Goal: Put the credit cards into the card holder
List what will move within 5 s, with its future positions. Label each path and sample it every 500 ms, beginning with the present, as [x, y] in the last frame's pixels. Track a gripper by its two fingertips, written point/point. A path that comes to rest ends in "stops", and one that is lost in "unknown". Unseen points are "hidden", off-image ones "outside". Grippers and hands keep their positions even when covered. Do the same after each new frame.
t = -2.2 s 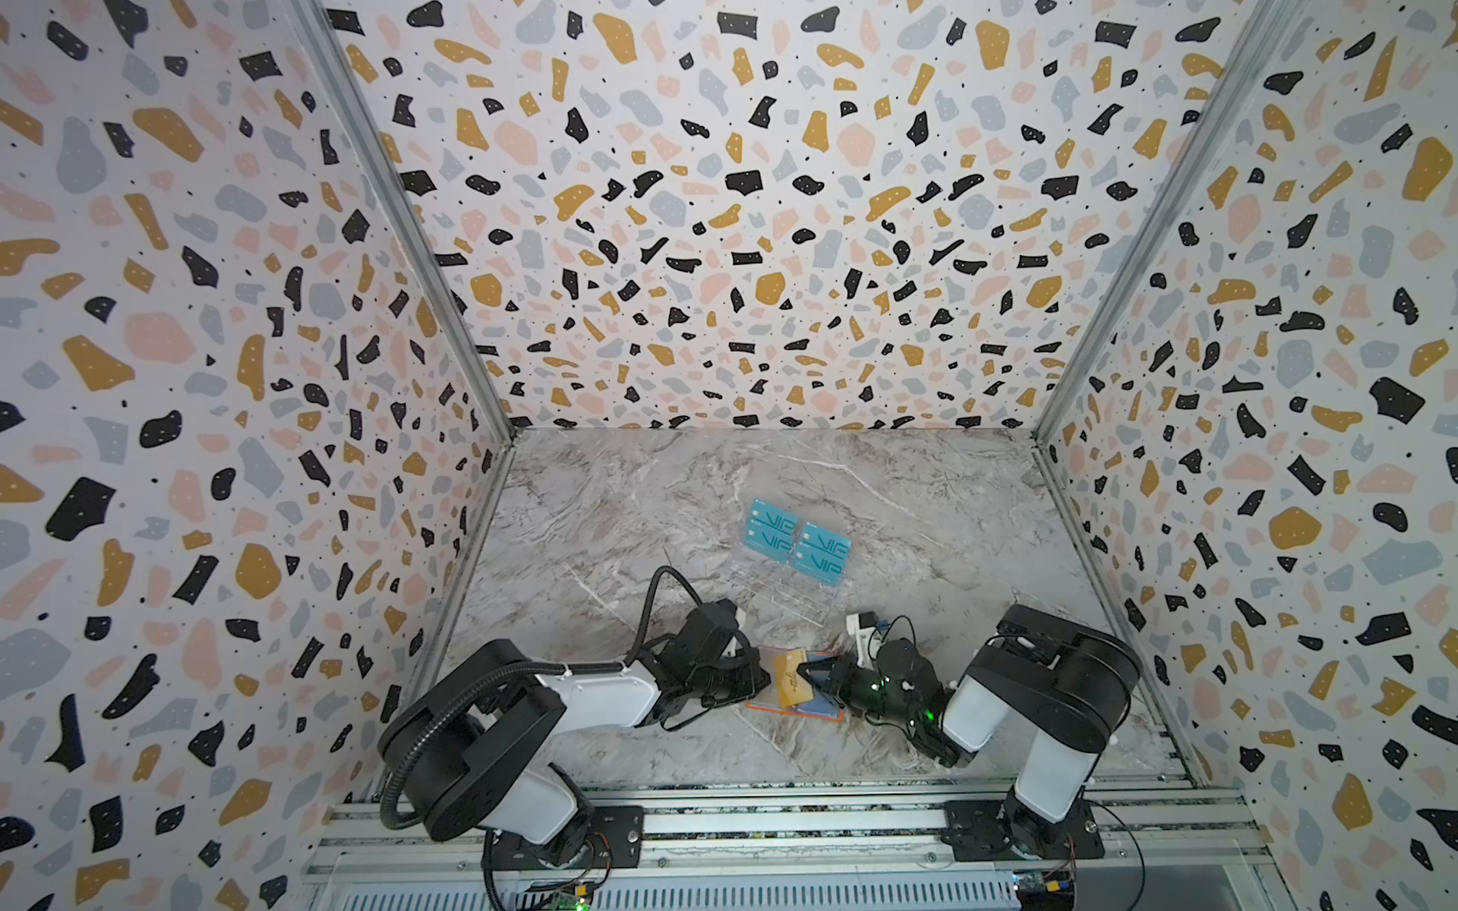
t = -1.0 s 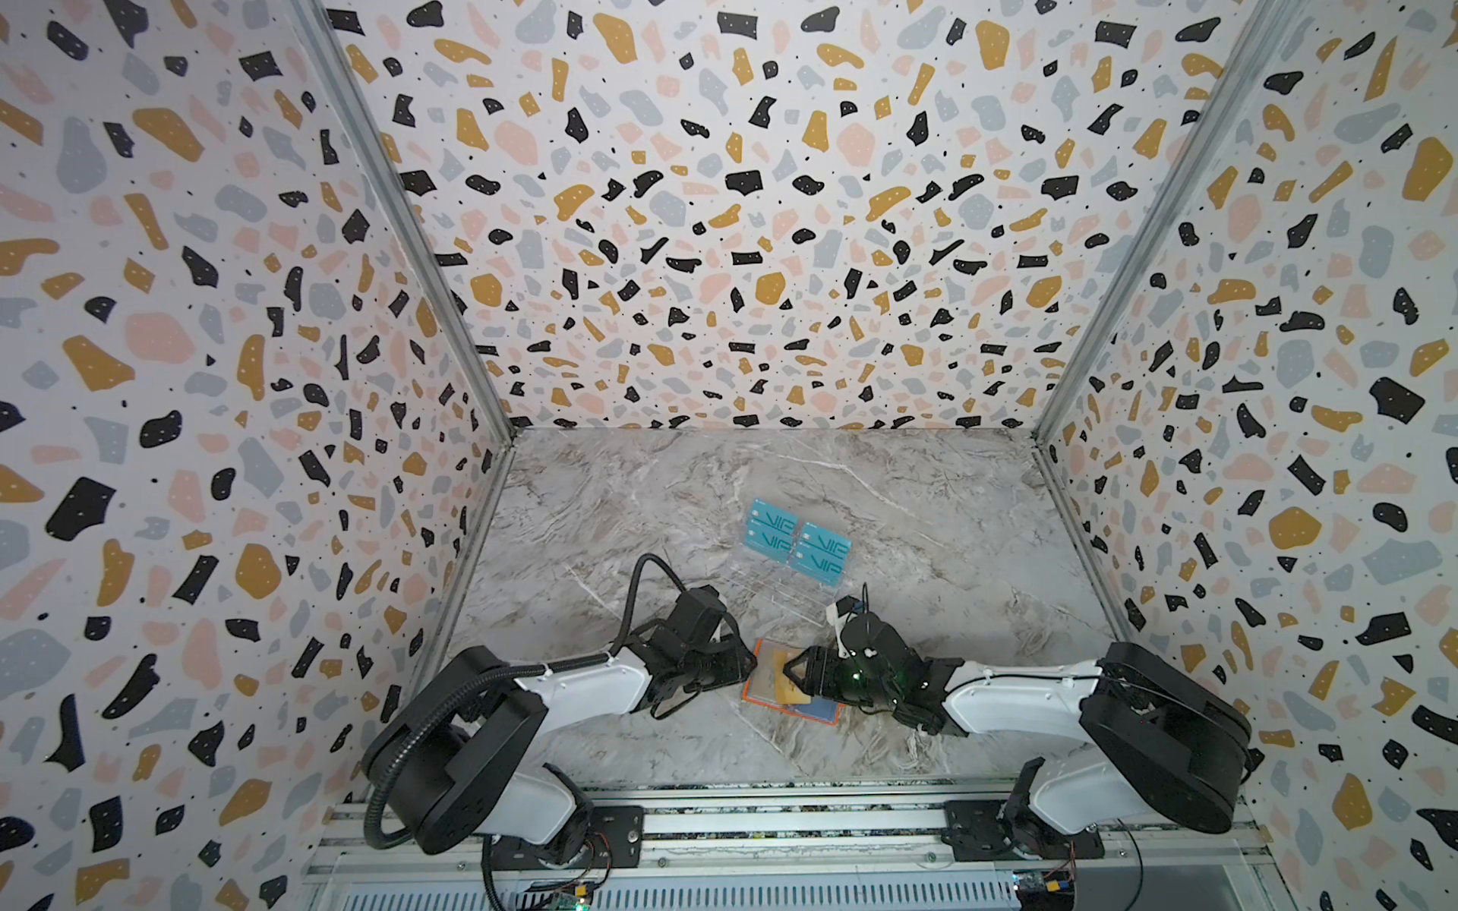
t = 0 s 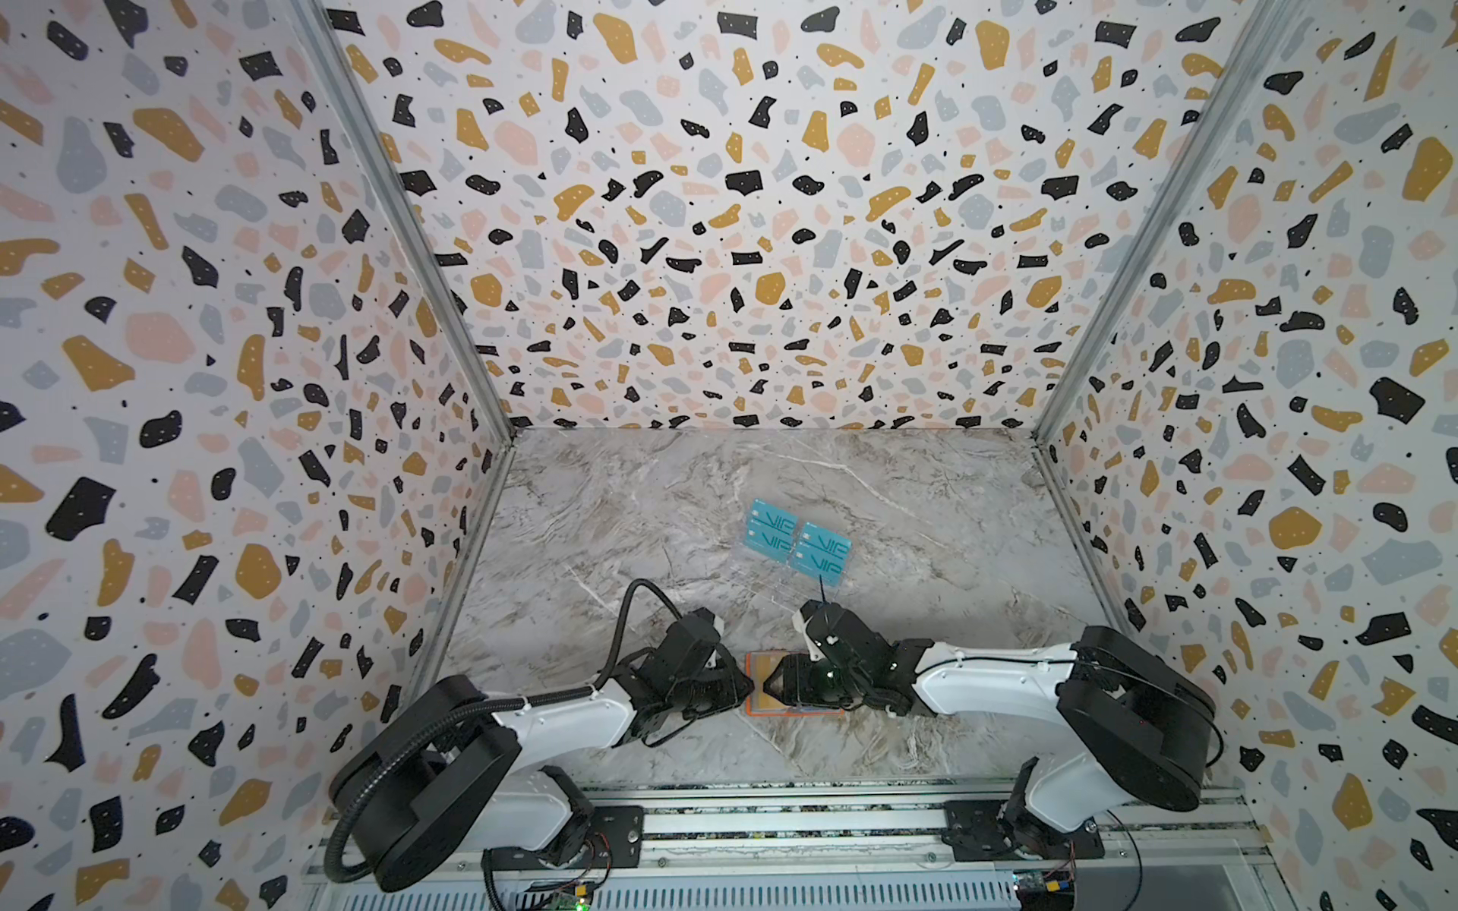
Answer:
robot's left gripper: [747, 689]/[753, 687] [747, 691]/[753, 689] [739, 671]/[755, 666] [769, 662]/[782, 658] [793, 665]/[807, 661] [796, 670]/[810, 665] [804, 677]/[817, 671] stops
robot's right gripper: [765, 688]/[789, 691] [761, 692]/[785, 693] [796, 678]/[815, 678] [813, 668]/[816, 668] [822, 682]/[823, 682] [821, 681]/[822, 681] [820, 681]/[822, 680] [820, 680]/[822, 680] [819, 680]/[820, 680] [819, 679]/[819, 679] [824, 663]/[824, 663]

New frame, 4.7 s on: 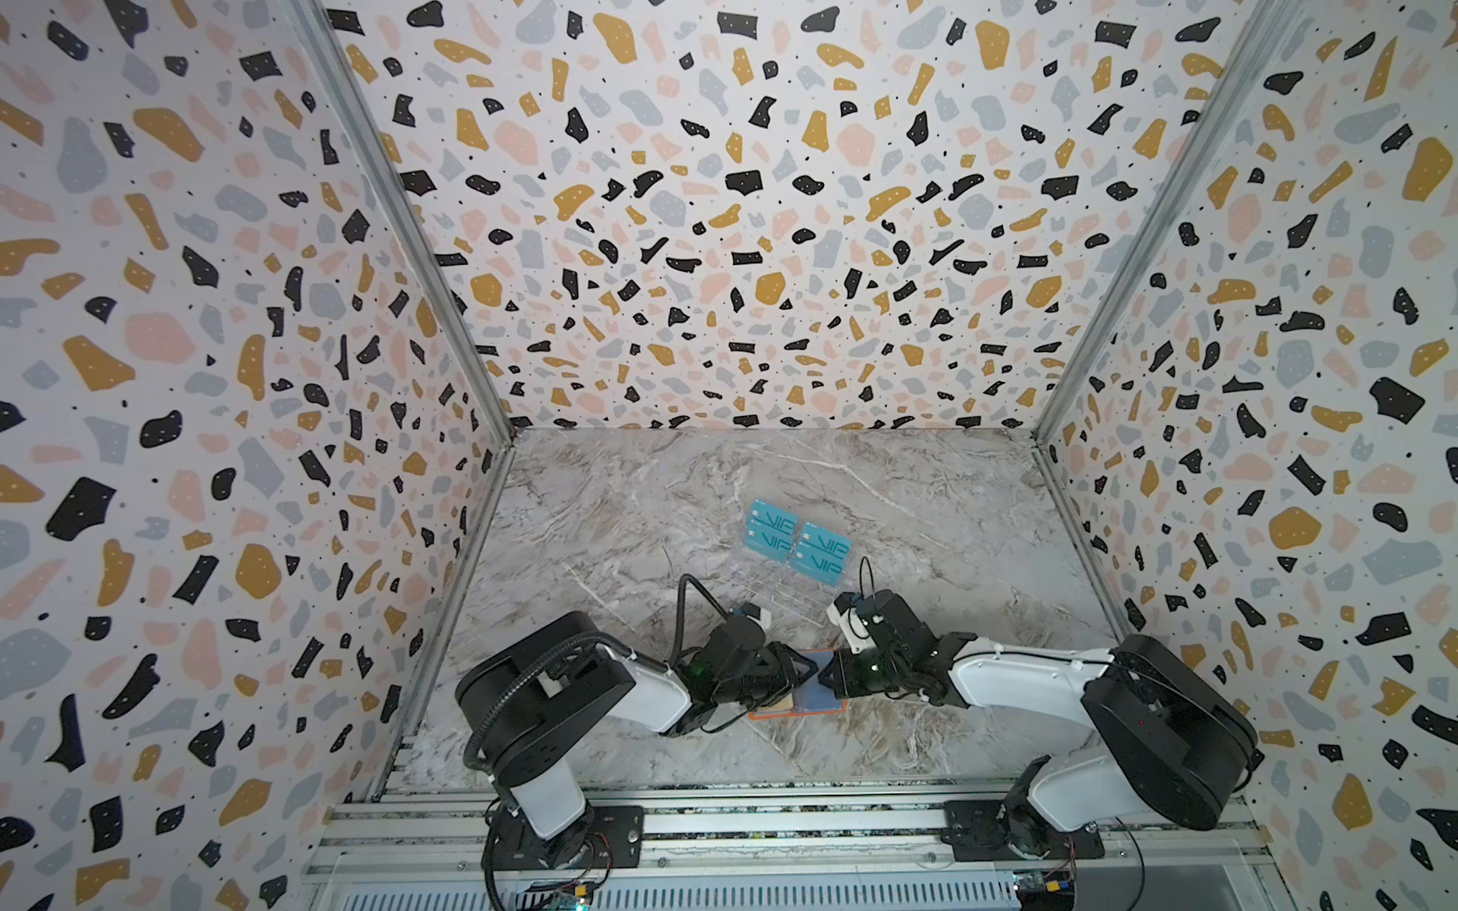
robot's left gripper: [805, 676]/[816, 668] [813, 676]/[813, 676] [811, 673]/[811, 673] [810, 677]/[810, 677] [803, 677]/[824, 664] [776, 665]/[805, 655] [763, 652]/[774, 649] [774, 674]/[780, 672] stops
robot's right gripper: [820, 679]/[820, 679] [827, 663]/[827, 663] [838, 664]/[838, 664] [829, 671]/[829, 671] [819, 678]/[819, 678] [806, 690]/[806, 690] [790, 697]/[790, 697] [781, 684]/[781, 684] [795, 557]/[800, 555] [803, 538]/[812, 533] [807, 547]/[816, 542]

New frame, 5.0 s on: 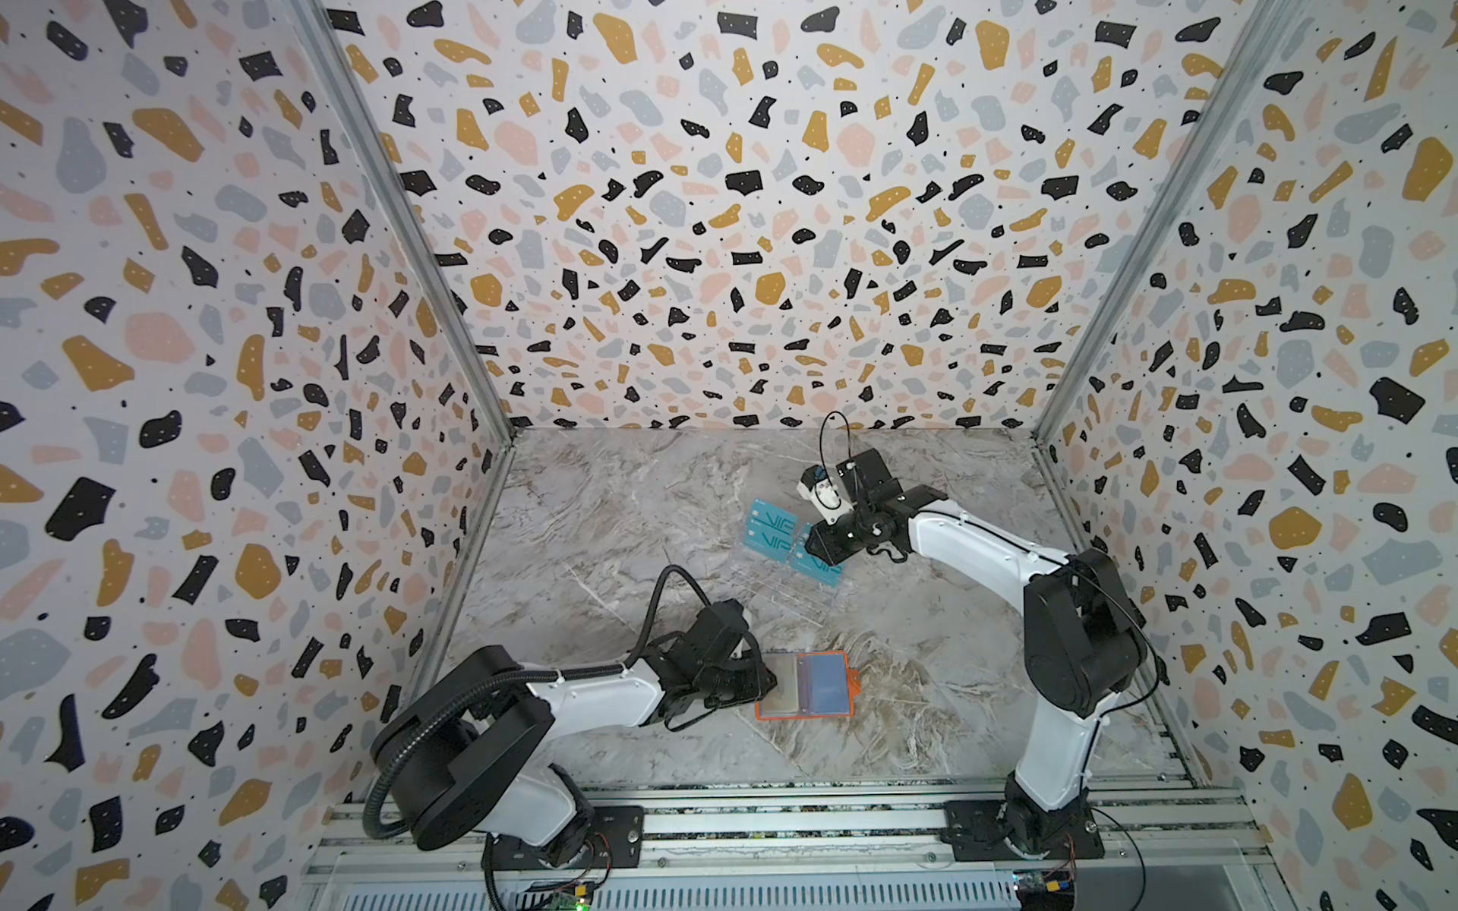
teal credit card: [818, 563] [816, 563] [814, 563] [814, 568] [815, 575] [818, 632] [820, 683] [822, 683] [821, 683] [816, 683] [809, 679]
robot's right gripper: [807, 547]/[816, 542] [808, 551]/[813, 548] [808, 551]/[808, 551] [805, 533]/[805, 533] [814, 547]/[814, 547] [827, 661]/[827, 661] [822, 669]/[822, 669] [823, 668]/[823, 668] [823, 671]/[823, 671] [816, 670]/[816, 670] [810, 664]/[810, 664]

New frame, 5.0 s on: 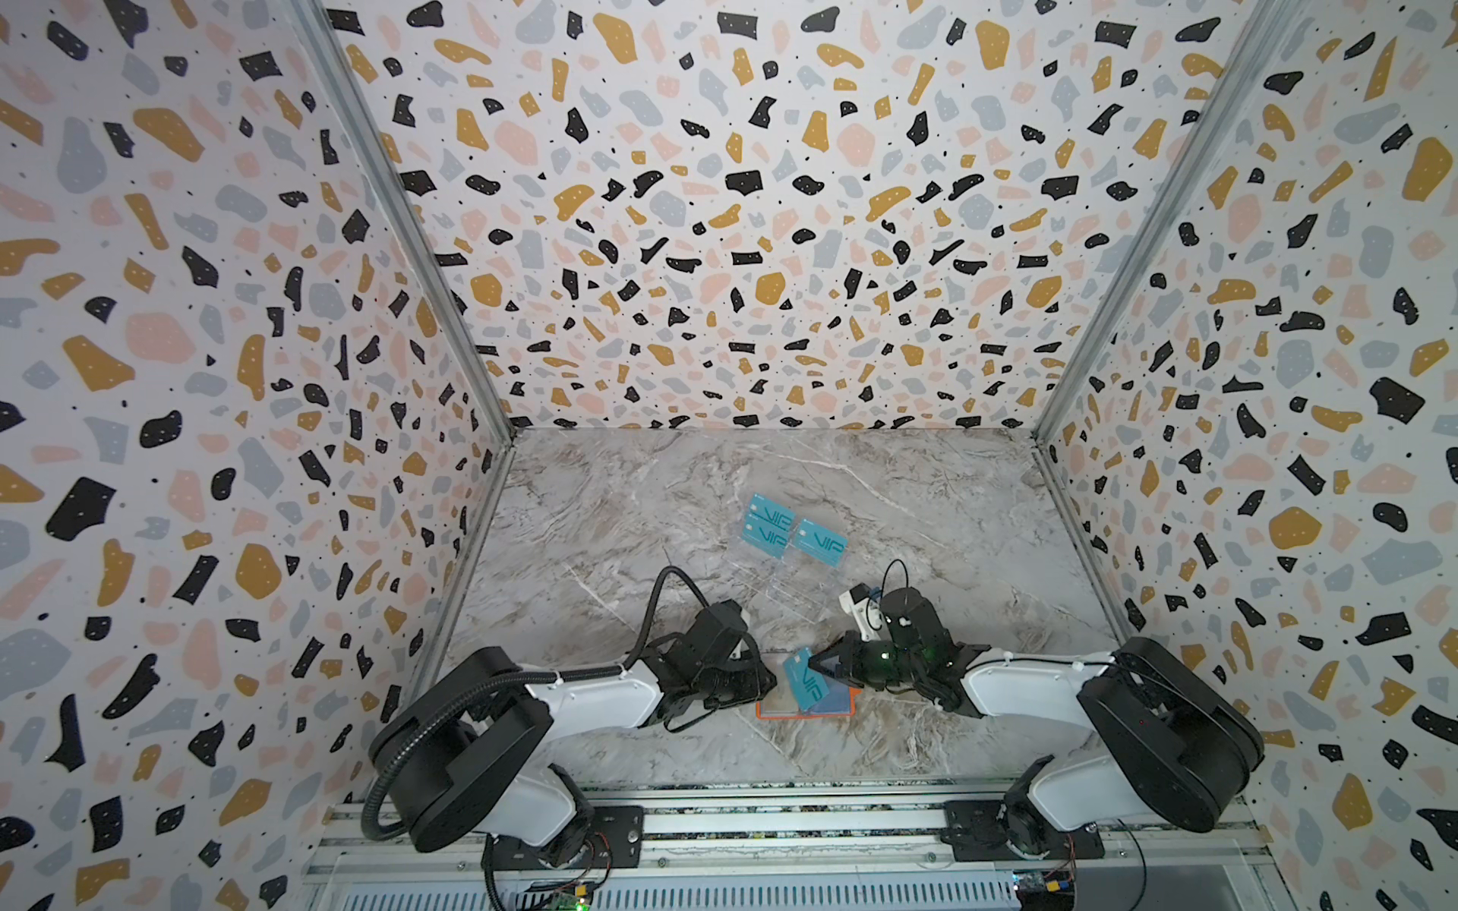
teal credit card: [809, 679] [807, 679] [804, 680] [795, 684] [790, 690] [787, 690] [780, 690] stops
robot's left gripper: [767, 684]/[775, 683] [767, 684]/[775, 683] [768, 685]/[775, 683] [768, 685]/[775, 683] [767, 685]/[774, 683] [749, 673]/[766, 669] [745, 680]/[766, 676] [750, 681]/[767, 676] [748, 678]/[766, 673] [739, 659]/[763, 653] [732, 665]/[760, 660]
robot's right gripper: [810, 664]/[810, 664] [812, 668]/[812, 668] [810, 666]/[810, 666] [806, 669]/[806, 669] [794, 671]/[805, 676] [793, 673]/[814, 677] [778, 698]/[802, 699] [761, 702]/[786, 700] [761, 704]/[787, 699] [778, 691]/[806, 684] [790, 674]/[808, 668]

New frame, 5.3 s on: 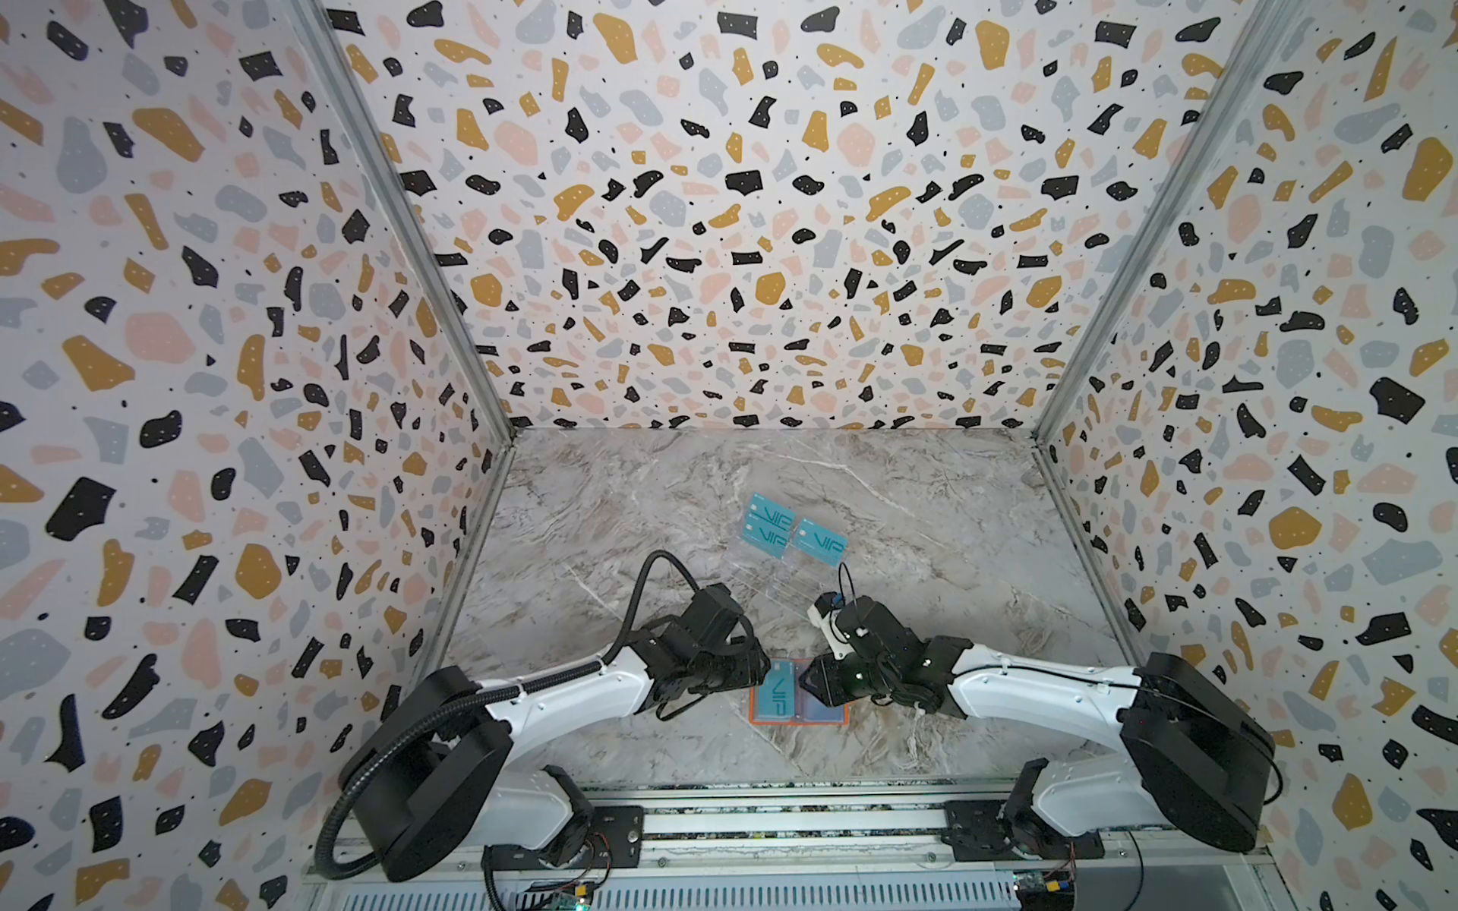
robot's left gripper: [739, 670]/[769, 665] [746, 689]/[776, 682] [757, 689]/[788, 682] [776, 680]/[801, 672] [790, 679]/[796, 677] [754, 668]/[757, 667] [766, 665]/[790, 664] [778, 666]/[811, 661] [778, 686]/[808, 682] [776, 688]/[803, 684] [756, 664]/[772, 662]
robot's right gripper: [800, 683]/[810, 680] [806, 697]/[815, 694] [808, 695]/[815, 692] [808, 694]/[815, 692] [813, 696]/[819, 694] [820, 684]/[830, 680] [808, 672]/[826, 665] [798, 662]/[817, 656] [800, 644]/[806, 642] [787, 658]/[789, 658] [790, 655]/[791, 654]

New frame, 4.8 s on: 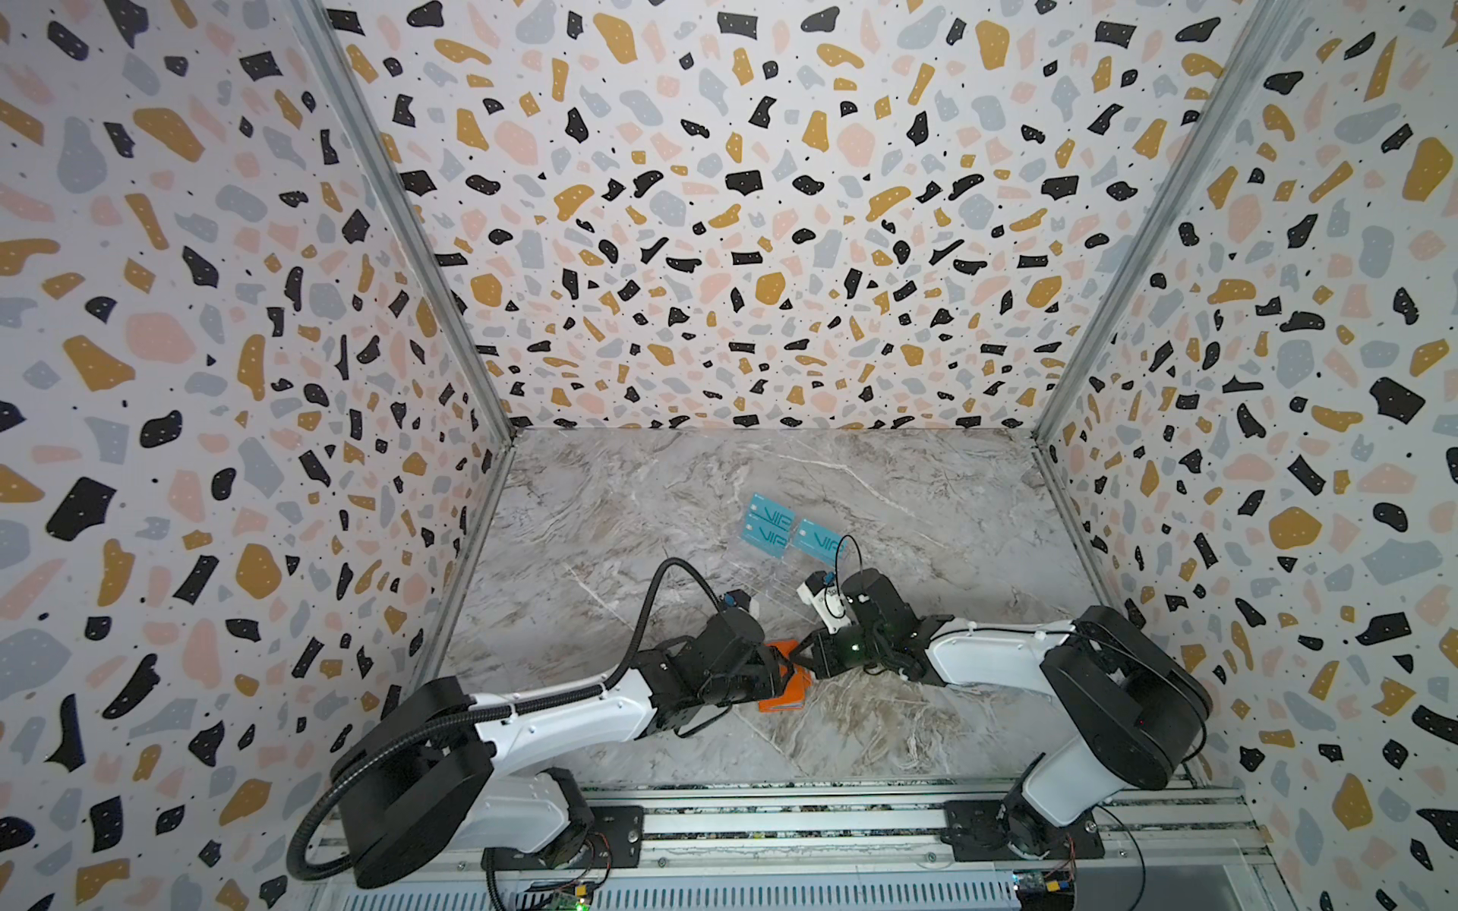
robot's right gripper: [791, 656]/[792, 656] [790, 655]/[791, 654] [794, 651]/[807, 646] [824, 683]/[837, 677] [810, 686]/[825, 677] [814, 677]/[832, 671] [820, 664]/[835, 662] [796, 659]/[814, 655] [815, 666]/[818, 665] stops

